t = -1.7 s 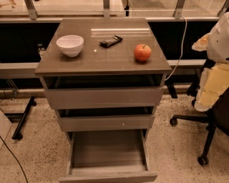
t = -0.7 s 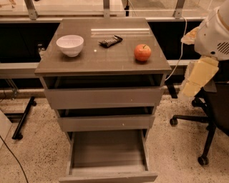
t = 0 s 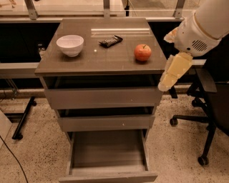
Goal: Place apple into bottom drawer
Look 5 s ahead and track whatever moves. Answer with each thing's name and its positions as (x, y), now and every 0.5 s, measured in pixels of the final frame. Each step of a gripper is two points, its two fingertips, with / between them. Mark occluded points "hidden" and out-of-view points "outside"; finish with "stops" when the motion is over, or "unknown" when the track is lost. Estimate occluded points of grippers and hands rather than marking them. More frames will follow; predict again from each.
robot gripper with yellow fingers: (162, 89)/(165, 39) (154, 87)/(157, 38) (145, 85)/(150, 38) (138, 79)/(146, 36) (138, 75)/(148, 36) (140, 73)/(152, 37) (141, 71)/(153, 39) (140, 68)/(153, 39) (137, 65)/(151, 39) (135, 63)/(147, 42) (133, 60)/(139, 48)

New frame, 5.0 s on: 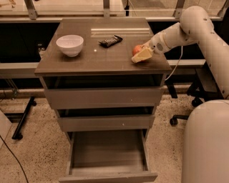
red apple: (141, 53) (147, 51) (149, 52) (143, 63) (129, 86) (121, 103) (120, 109) (119, 113) (117, 124) (115, 134) (115, 140)
robot gripper with yellow fingers: (133, 60)/(139, 48) (140, 59)/(145, 45) (143, 62)/(148, 45) (136, 76)/(141, 55) (122, 99)/(126, 78) (114, 115)/(119, 96) (113, 120)/(118, 102) (112, 124)/(117, 106) (110, 134)/(116, 118) (109, 143)/(114, 128) (109, 149)/(114, 135)

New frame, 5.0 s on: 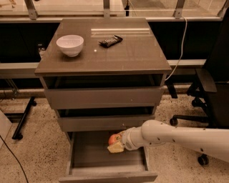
red apple: (115, 140) (114, 143) (114, 145) (112, 145) (112, 145) (114, 145) (114, 146) (114, 148) (114, 151) (115, 153) (114, 157)
robot gripper with yellow fingers: (109, 149)/(114, 135) (108, 151)/(114, 138) (107, 153)/(113, 141) (105, 152)/(111, 140) (106, 151)/(112, 140) (108, 150)/(113, 141) (108, 150)/(114, 142) (108, 152)/(114, 144) (108, 155)/(114, 147) (109, 157)/(114, 150) (107, 159)/(115, 150)

